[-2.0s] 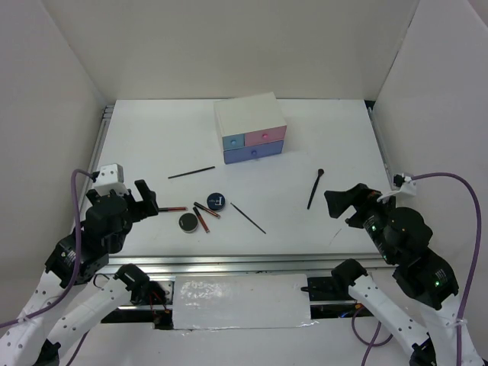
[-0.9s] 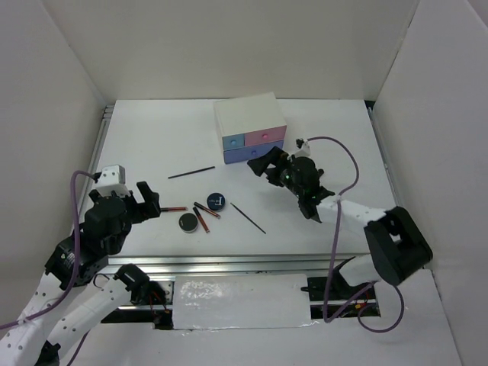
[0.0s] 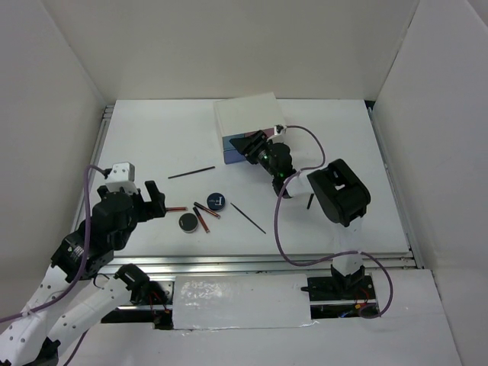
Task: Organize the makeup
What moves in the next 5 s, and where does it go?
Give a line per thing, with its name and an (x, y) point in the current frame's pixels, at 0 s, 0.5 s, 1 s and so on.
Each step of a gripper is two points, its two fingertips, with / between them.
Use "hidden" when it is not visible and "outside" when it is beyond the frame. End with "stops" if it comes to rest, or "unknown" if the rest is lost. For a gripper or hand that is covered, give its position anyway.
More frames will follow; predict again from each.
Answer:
small light blue drawer: (233, 142) (232, 141) (233, 143) (239, 151) (241, 154) stops
robot's right gripper: (233, 139)/(239, 145) (232, 140)/(236, 143) (234, 142)/(236, 144) (243, 161)/(245, 162) (243, 169)/(250, 176) (207, 194)/(222, 193) (208, 221)/(219, 217) (209, 230)/(219, 224) (201, 229)/(211, 223) (206, 226)/(208, 225) (206, 218)/(207, 217)

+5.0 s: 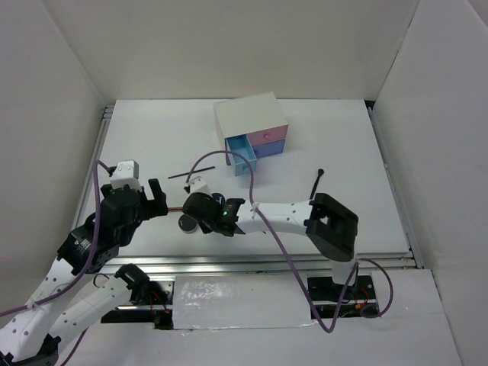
robot's right gripper: (206, 220)/(207, 219) (234, 156)/(237, 156) (243, 145)/(246, 144) (237, 153)/(252, 148) (217, 175)/(230, 167) (212, 218)/(222, 208) (208, 217)/(217, 208) (209, 217)/(213, 213) (211, 212)/(213, 209) (234, 139)/(238, 137) (239, 153)/(244, 151)

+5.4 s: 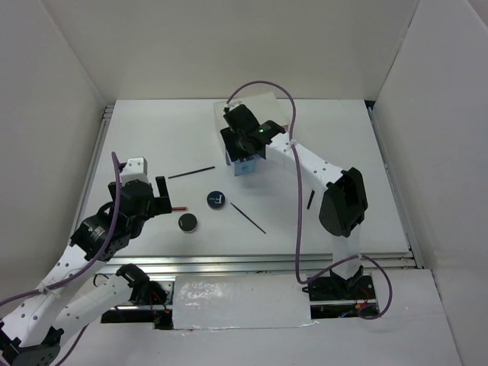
red lip gloss with black cap: (172, 209) (172, 209) (172, 209) (172, 209) (170, 211) (173, 191) (202, 146) (242, 134) (244, 142) (237, 152) (235, 155)
robot's left gripper: (137, 198)/(168, 194) (146, 206)/(171, 191) (148, 220)/(160, 198) (158, 220)/(166, 202) (161, 212)/(163, 207) (163, 199)/(165, 194) (190, 135)/(194, 131) (245, 119)/(250, 117) (238, 131)/(243, 129) (228, 129)/(246, 121) (172, 139)/(200, 126)
robot's right gripper: (235, 154)/(250, 148) (235, 156)/(261, 148) (234, 190)/(257, 179) (239, 194)/(262, 181) (239, 195)/(262, 182) (243, 198)/(266, 185) (260, 182)/(285, 176) (266, 179)/(292, 174) (269, 180)/(295, 175) (266, 181)/(292, 176) (265, 181)/(265, 181)

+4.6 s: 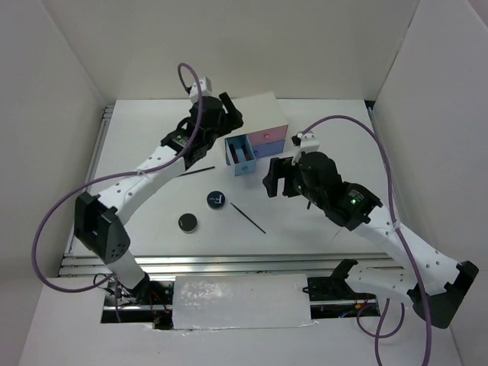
small light blue drawer: (241, 155) (241, 155) (241, 155) (240, 151) (237, 145) stops
robot's left gripper: (221, 122)/(240, 113) (153, 163)/(182, 152) (138, 201)/(168, 199) (134, 200)/(164, 197) stops
robot's right gripper: (264, 178)/(289, 174) (260, 178)/(260, 178) (254, 167)/(254, 167) (250, 156)/(250, 156) (245, 142)/(245, 142) (242, 136)/(242, 136) (250, 148)/(262, 153) (263, 140)/(272, 146) (261, 137)/(268, 142) stops

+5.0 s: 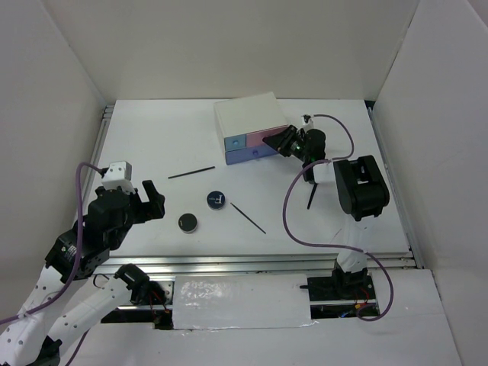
round black powder jar: (188, 223) (188, 223) (188, 223) (188, 223) (188, 223) (188, 223) (188, 223) (188, 221) (191, 217) (213, 150) (251, 131)
robot's left gripper: (134, 199)/(164, 195) (135, 199)/(165, 195) (135, 198)/(165, 195) (134, 198)/(164, 195) (117, 203)/(146, 192) (118, 202)/(148, 192) stops
robot's right gripper: (265, 138)/(267, 140) (269, 150)/(271, 151) (269, 152)/(273, 155) (266, 166)/(275, 171) (190, 203)/(214, 195) (192, 221)/(215, 209) (178, 225)/(201, 212) (177, 225)/(198, 212) (186, 226)/(201, 216) (200, 149)/(219, 143) (250, 129)/(269, 127)

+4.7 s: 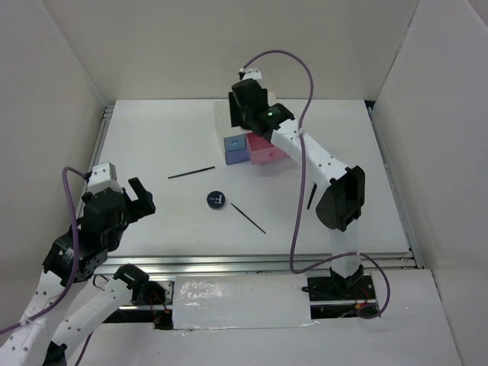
round black powder jar: (245, 121) (254, 137) (258, 146) hidden (260, 149) stops
round navy jar with letter F: (216, 200) (216, 200) (216, 200) (216, 200) (216, 200) (217, 199) (216, 195) (236, 136) (257, 137) (265, 143) (266, 143)
robot's right gripper: (236, 117)/(256, 115) (250, 135)/(268, 132) (249, 139)/(274, 135) (214, 171)/(240, 161) (210, 196)/(232, 186) (207, 203)/(229, 192) (209, 203)/(225, 194) (222, 131)/(242, 127) (255, 138)/(274, 136) (250, 144)/(274, 140) (284, 160)/(284, 160)

